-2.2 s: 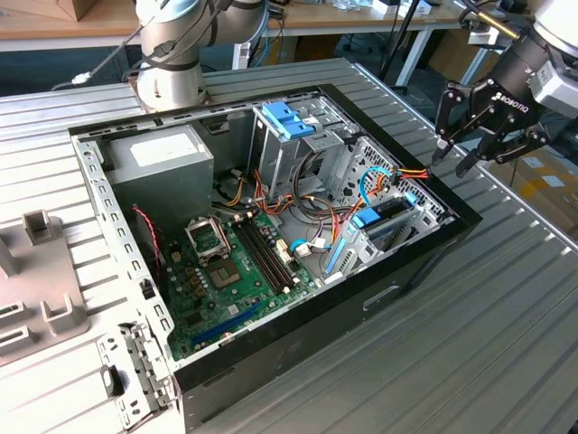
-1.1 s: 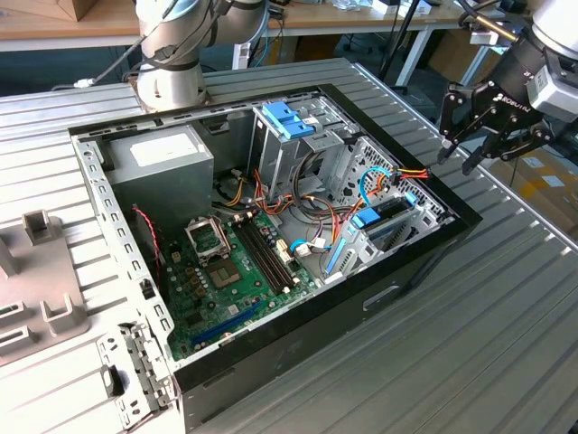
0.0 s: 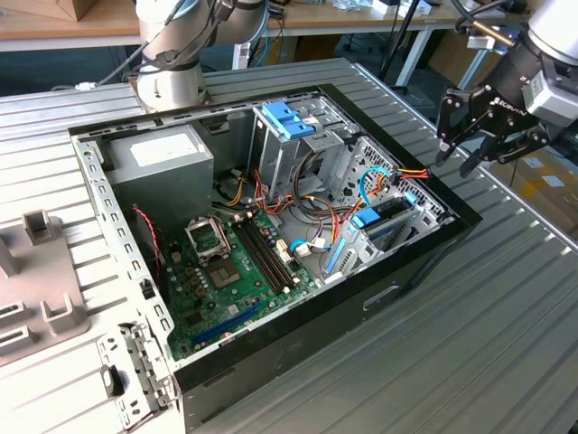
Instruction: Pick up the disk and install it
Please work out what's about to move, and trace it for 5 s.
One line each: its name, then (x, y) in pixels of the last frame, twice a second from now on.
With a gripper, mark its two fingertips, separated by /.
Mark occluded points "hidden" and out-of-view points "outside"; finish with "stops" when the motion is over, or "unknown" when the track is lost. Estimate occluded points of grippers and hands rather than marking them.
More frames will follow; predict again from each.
gripper: (441, 159)/(464, 169) (439, 162)/(462, 171) (437, 164)/(459, 173) (433, 163)/(455, 171) (426, 163)/(448, 170) (424, 165)/(446, 172) (423, 166)/(444, 173) (421, 167)/(443, 174) (421, 168)/(443, 174) (425, 170)/(438, 173) (429, 171)/(434, 172)

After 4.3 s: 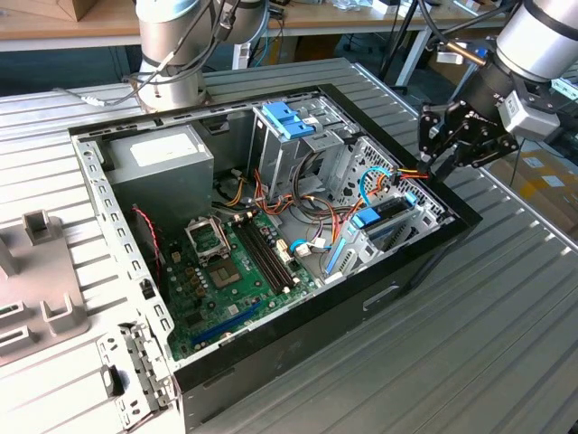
black power cable connector: (429, 173) (428, 172) (427, 172) (426, 171) (425, 171) (422, 172) (419, 173) (416, 174) (413, 175) (409, 176) (405, 178)
gripper: (421, 168)/(442, 174) (429, 171)/(434, 172) (429, 171)/(434, 172) (430, 169)/(435, 170) (428, 166)/(432, 167) (425, 166)/(430, 168) (423, 167)/(427, 169) (420, 168)/(424, 170) (416, 170)/(421, 171) (412, 171)/(417, 173) (407, 173)/(412, 175)

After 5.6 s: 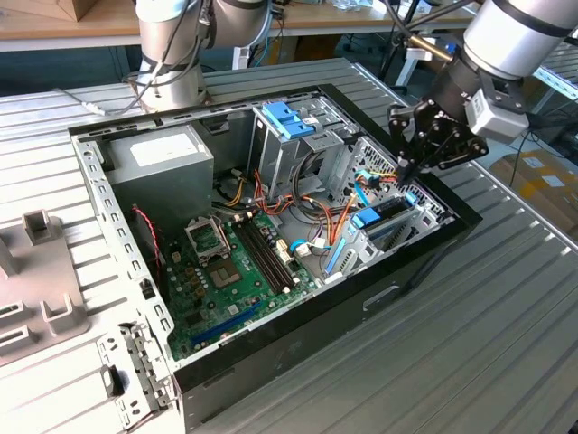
black power cable connector: (399, 180) (395, 182) (392, 183) (389, 185) (386, 186) stops
gripper: (403, 175)/(408, 177) (398, 177)/(403, 178) (395, 178)/(400, 180) (391, 180)/(396, 181) (389, 181)/(394, 183) (388, 183)/(393, 185) (388, 184)/(393, 186) stops

